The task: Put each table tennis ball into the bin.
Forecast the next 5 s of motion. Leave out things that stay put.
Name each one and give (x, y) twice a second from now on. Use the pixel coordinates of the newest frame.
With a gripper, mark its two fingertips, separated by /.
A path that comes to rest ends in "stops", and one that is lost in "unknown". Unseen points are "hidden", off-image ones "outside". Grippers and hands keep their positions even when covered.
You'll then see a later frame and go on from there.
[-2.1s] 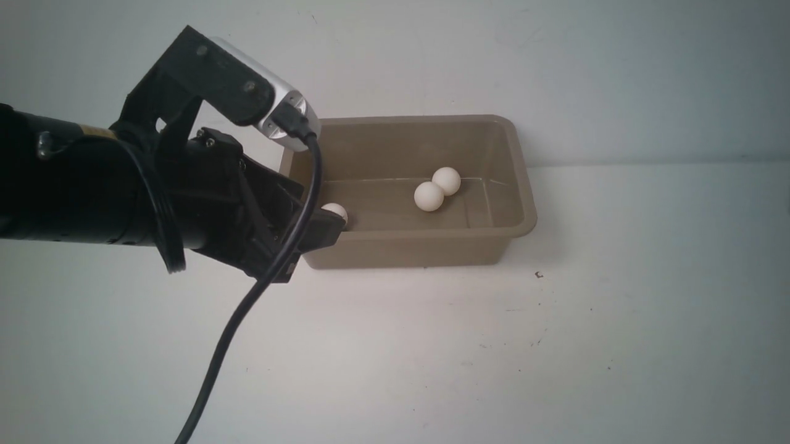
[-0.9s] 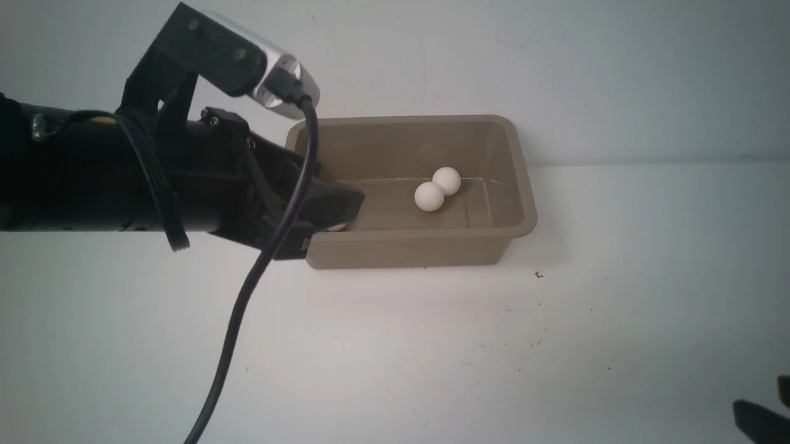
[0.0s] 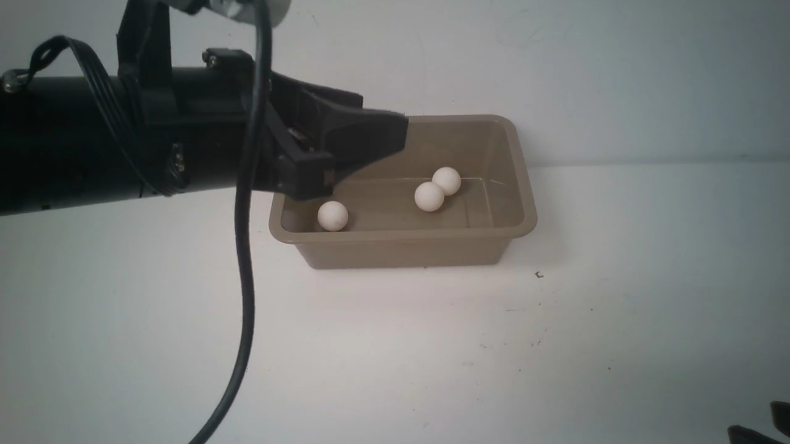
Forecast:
robot's left gripper: (363, 109)/(397, 127) (362, 75)/(397, 100) (354, 32)/(391, 65) (378, 103)/(409, 142) (381, 127)/(415, 162) (379, 143)/(415, 165) (232, 16)/(276, 43) outside/(39, 271) outside/(13, 375) outside/(21, 375) (23, 420)/(78, 425)

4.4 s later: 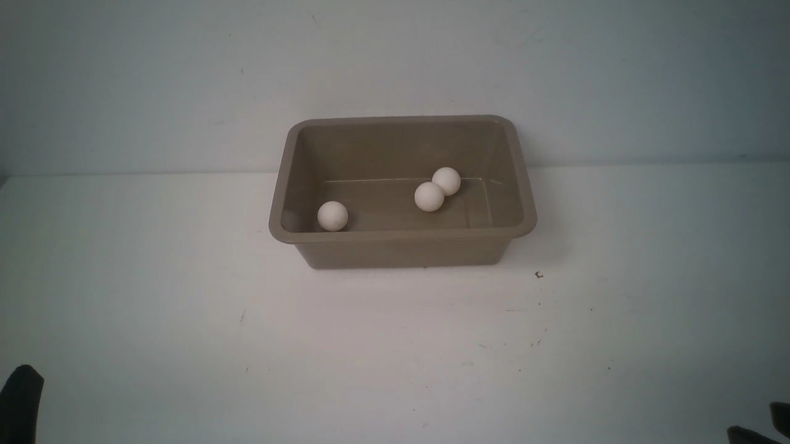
robot's left gripper: outside/(20, 375) (8, 402)/(65, 406) outside outside outside outside outside stops
robot's right gripper: (745, 441)/(779, 422) (745, 441)/(779, 422) (745, 441)/(779, 422) (745, 442)/(779, 422) (745, 442)/(779, 422) (745, 442)/(779, 422) (745, 442)/(779, 422) (744, 442)/(779, 422) (742, 443)/(777, 423) outside outside

